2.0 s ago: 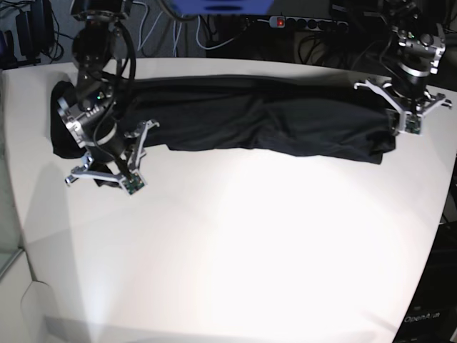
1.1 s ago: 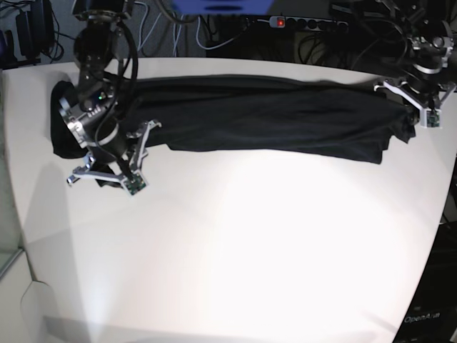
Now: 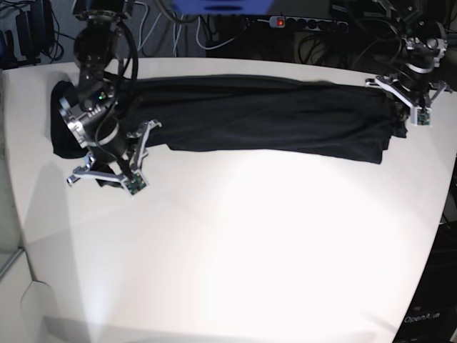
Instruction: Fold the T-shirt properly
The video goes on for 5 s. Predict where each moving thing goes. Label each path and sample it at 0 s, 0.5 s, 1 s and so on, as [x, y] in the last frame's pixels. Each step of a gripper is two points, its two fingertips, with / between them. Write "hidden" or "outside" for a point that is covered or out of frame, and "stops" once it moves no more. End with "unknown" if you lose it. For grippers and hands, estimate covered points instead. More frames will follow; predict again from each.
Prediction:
robot's left gripper: [400, 115]/[399, 115] [404, 124]/[404, 124] [393, 126]/[393, 126] [373, 131]/[372, 131] [370, 118]/[369, 118] [382, 126]/[370, 125] [401, 122]/[378, 122] [430, 119]/[409, 122] [431, 112]/[410, 114] [430, 112]/[410, 114] [420, 122]/[395, 123]
robot's right gripper: [140, 174]/[129, 182] [140, 174]/[129, 182] [140, 174]/[129, 182] [147, 166]/[135, 174] [150, 168]/[138, 177] [150, 166]/[138, 175] [152, 166]/[140, 175] [150, 166]/[139, 174] [136, 167]/[125, 175] [92, 152]/[80, 158] [91, 136]/[83, 139]

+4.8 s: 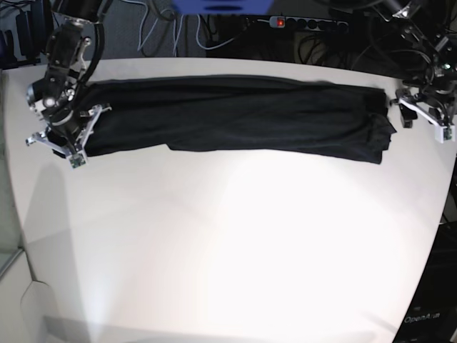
black T-shirt: [221, 116] [223, 116] [223, 116] [223, 116] [223, 117] [223, 117] [224, 118] [224, 119] [223, 118] [219, 118] [211, 119]
robot's left gripper: [425, 120]/[402, 122] [411, 118]/[387, 118] [418, 130]/[393, 130] [397, 124]/[374, 123] [390, 126]/[368, 127] [389, 130]/[368, 132] [375, 131]/[353, 130] [359, 130]/[338, 129] [347, 127]/[344, 127] [359, 124]/[355, 123] [343, 128]/[339, 126]
robot's right gripper: [87, 141]/[78, 145] [96, 137]/[88, 141] [96, 139]/[88, 142] [97, 139]/[88, 142] [97, 139]/[88, 142] [97, 139]/[89, 143] [105, 141]/[96, 145] [108, 145]/[99, 148] stops

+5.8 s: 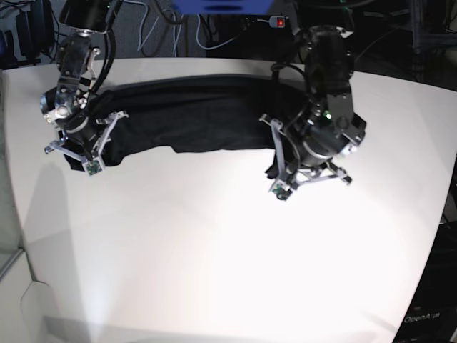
black T-shirt: [199, 121] [194, 124] [191, 124] [187, 124] [191, 122] [205, 125] [217, 129] [214, 130] [208, 131] [201, 132] [197, 131]
robot's left gripper: [292, 161]/[288, 157] [254, 160]/[251, 155] [258, 163]/[254, 159] [230, 147]/[226, 142] [263, 149]/[259, 145] [331, 148]/[326, 145] [370, 161]/[365, 159] [351, 147]/[346, 144] [309, 155]/[305, 151] [244, 159]/[240, 155] [231, 150]/[227, 145]
robot's right gripper: [108, 146]/[100, 150] [108, 147]/[100, 150] [108, 147]/[100, 150] [108, 147]/[100, 150] [108, 146]/[100, 150] [108, 147]/[100, 151] [114, 148]/[106, 152] [116, 148]/[108, 152] [123, 148]/[115, 153] stops

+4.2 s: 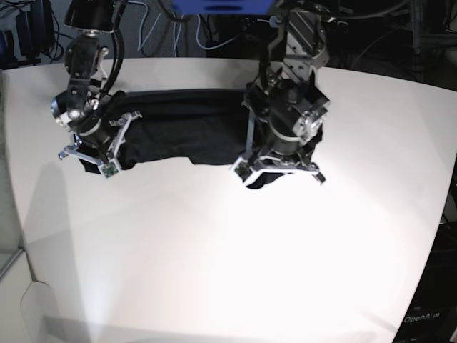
black T-shirt: [206, 132] [199, 131] [196, 131] [195, 131] stops
robot's left gripper: [277, 160]/[273, 156] [236, 149]/[232, 145] [224, 149]/[220, 145] [214, 143]/[210, 139] [218, 146]/[209, 137] [204, 152]/[180, 129] [244, 160]/[244, 160] [226, 151]/[226, 151] [186, 133]/[186, 133] [231, 157]/[231, 157] [235, 153]/[235, 153]

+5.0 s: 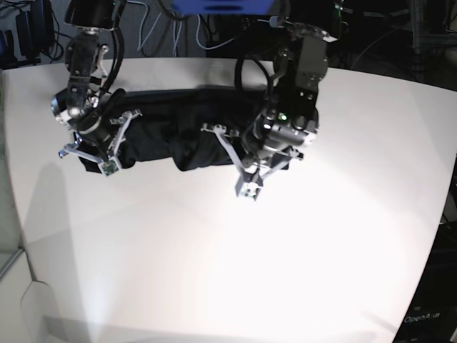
black T-shirt: [192, 129] [184, 124] [184, 124] [184, 124] [193, 133] [201, 136] stops
robot's left gripper: [235, 153]/[235, 153] [187, 104]/[187, 104] [252, 136]/[252, 136] [260, 129]/[260, 129] [287, 136]/[287, 136] [293, 138]/[293, 138] stops
robot's right gripper: [123, 146]/[115, 150] [123, 146]/[115, 150] [123, 146]/[115, 150] [120, 146]/[112, 150] [104, 165]/[95, 170] [86, 144]/[70, 152] [88, 137]/[68, 145] [56, 159]/[35, 159] [90, 152]/[71, 153] [82, 145]/[63, 143] [98, 144]/[79, 142]

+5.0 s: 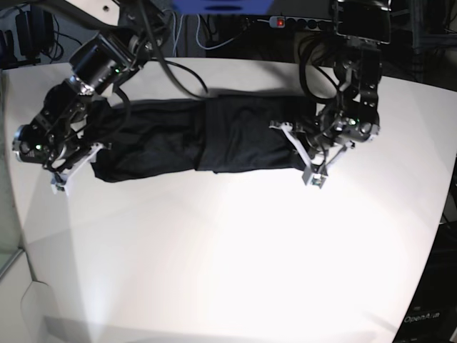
black T-shirt: [201, 136] [201, 136] [202, 136] [204, 137] [210, 139] [213, 140] stops
robot's left gripper: [294, 139]/[294, 139] [294, 139]/[294, 139] [294, 139]/[294, 139] [294, 140]/[294, 140] [298, 148]/[298, 148] [289, 157]/[289, 157] [318, 164]/[318, 164] [333, 138]/[333, 138] stops
robot's right gripper: [98, 144]/[79, 142] [105, 135]/[86, 133] [102, 131]/[95, 130] [103, 135]/[101, 135] [112, 143]/[110, 143] [117, 170]/[115, 170] [132, 168]/[130, 168] [143, 159]/[141, 160] [131, 153]/[129, 154] [141, 148]/[122, 151] [141, 147]/[122, 151]

